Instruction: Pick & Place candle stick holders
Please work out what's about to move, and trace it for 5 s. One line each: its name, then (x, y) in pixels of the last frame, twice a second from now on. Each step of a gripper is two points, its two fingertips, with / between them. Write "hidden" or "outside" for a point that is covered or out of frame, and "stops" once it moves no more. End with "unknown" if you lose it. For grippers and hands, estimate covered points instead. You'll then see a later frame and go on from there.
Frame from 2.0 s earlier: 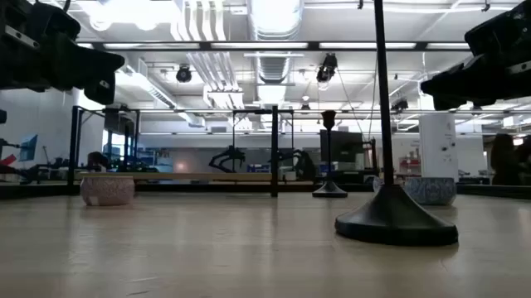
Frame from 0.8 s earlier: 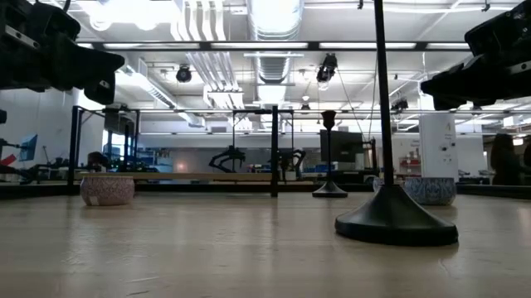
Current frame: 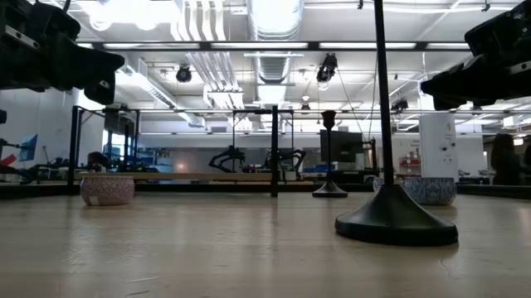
robot's right gripper: (420, 89)/(420, 89) (420, 89)/(420, 89) (420, 89)/(420, 89) (420, 89)/(420, 89) (420, 89)/(420, 89) (418, 90)/(418, 90) (420, 47)/(419, 47) outside (368, 87)/(368, 87) (343, 122)/(349, 123) (336, 140)/(347, 139)

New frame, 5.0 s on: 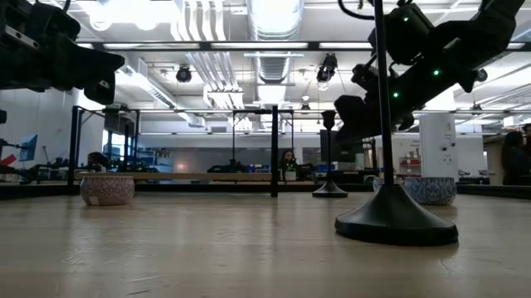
black candlestick holder: (329, 154) (329, 154) (329, 154) (330, 148) (354, 86) (349, 21) (309, 3) (245, 3) (229, 0) (226, 0) (216, 3)
robot's left gripper: (123, 73)/(123, 73) (123, 75)/(123, 75) (125, 77)/(124, 76) (126, 74)/(125, 73) (126, 68)/(125, 67) outside (129, 4)/(128, 2) (170, 9)/(169, 8) (190, 11)/(190, 10) (197, 29)/(195, 21) (205, 34)/(201, 17)
robot's right gripper: (336, 140)/(347, 139) (327, 148)/(337, 147) (325, 141)/(330, 141) (325, 136)/(326, 136) (356, 76)/(356, 76) (358, 5)/(358, 5) outside outside outside outside outside

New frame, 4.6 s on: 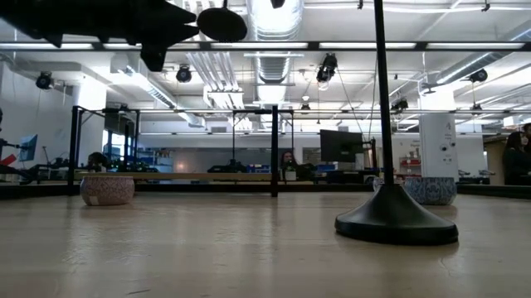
black candlestick holder: (225, 0) (214, 3) (203, 6) (196, 8) (197, 9) (196, 10) (192, 9) (203, 34) (214, 59) (225, 84) (228, 103)
robot's left gripper: (199, 32)/(197, 20) (206, 36)/(202, 19) (207, 34)/(203, 16) (206, 30)/(204, 20) (204, 24)/(204, 22) (203, 21)/(203, 19) (199, 23)/(199, 22) (197, 58)/(198, 57) (216, 81)/(217, 80) (229, 97)/(230, 97) (232, 119)/(233, 118)
robot's right gripper: outside outside outside outside outside outside/(220, 1) (285, 31)/(292, 43) (332, 44)/(340, 54) (341, 79)/(351, 89) (344, 73)/(352, 83) (345, 75)/(354, 83)

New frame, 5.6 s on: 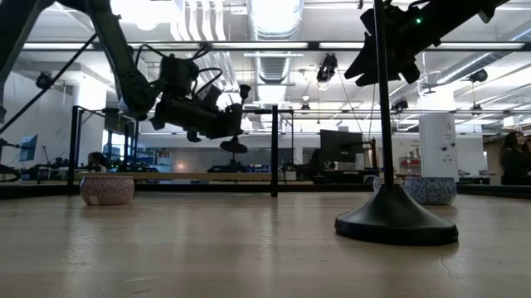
black candlestick holder: (239, 118) (238, 126) (237, 134) (238, 136) (238, 139) stops
robot's left gripper: (240, 134)/(241, 134) (237, 142)/(238, 142) (239, 149)/(240, 149) (236, 152)/(238, 152) (240, 158)/(241, 158) (241, 159)/(242, 158) (239, 161)/(240, 160) stops

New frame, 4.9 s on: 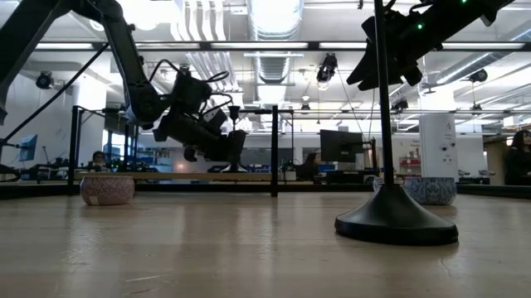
tall black candlestick holder: (388, 112) (388, 112) (388, 112) (388, 112) (388, 112) (388, 112) (388, 112) (388, 112) (388, 112) (372, 94) (305, 22)
robot's left gripper: (236, 160)/(239, 160) (236, 160)/(241, 160) (230, 155)/(239, 155) (220, 132)/(228, 131) (206, 67)/(209, 60) (188, 16)/(186, 2) (187, 16)/(184, 3) (187, 18)/(184, 5) (187, 20)/(184, 8) (186, 22)/(184, 10) (187, 31)/(184, 19)
robot's right gripper: (349, 83)/(358, 89) (349, 83)/(358, 89) (349, 83)/(358, 89) (348, 83)/(357, 88) (339, 66)/(349, 74) (380, 1)/(370, 20) outside (403, 61)/(382, 88) (385, 40)/(361, 78) (361, 47)/(360, 49) outside

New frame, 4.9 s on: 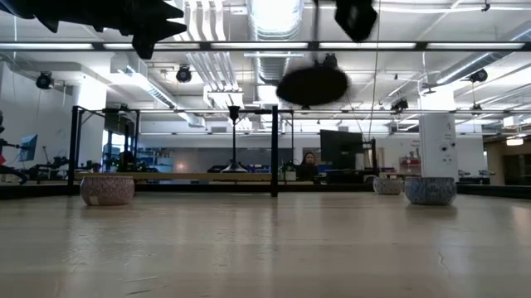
tall black candlestick holder: (315, 25) (264, 16) (221, 18) (213, 16) (214, 15) (218, 17) (219, 17) (221, 18) (215, 22) (202, 40) (189, 75)
robot's left gripper: (186, 29)/(184, 17) (207, 31)/(204, 17) (222, 25)/(218, 10) (221, 26)/(218, 11) (224, 14)/outside (228, 10)/(226, 1) (233, 17)/(231, 10) (232, 12)/(232, 10) (230, 17)/(230, 15) (204, 33)/(205, 32) (192, 74)/(193, 74)
robot's right gripper: (311, 3)/(310, 4) outside outside outside outside outside outside outside (239, 4)/(240, 17) (306, 39)/(310, 45) (324, 52)/(329, 57)

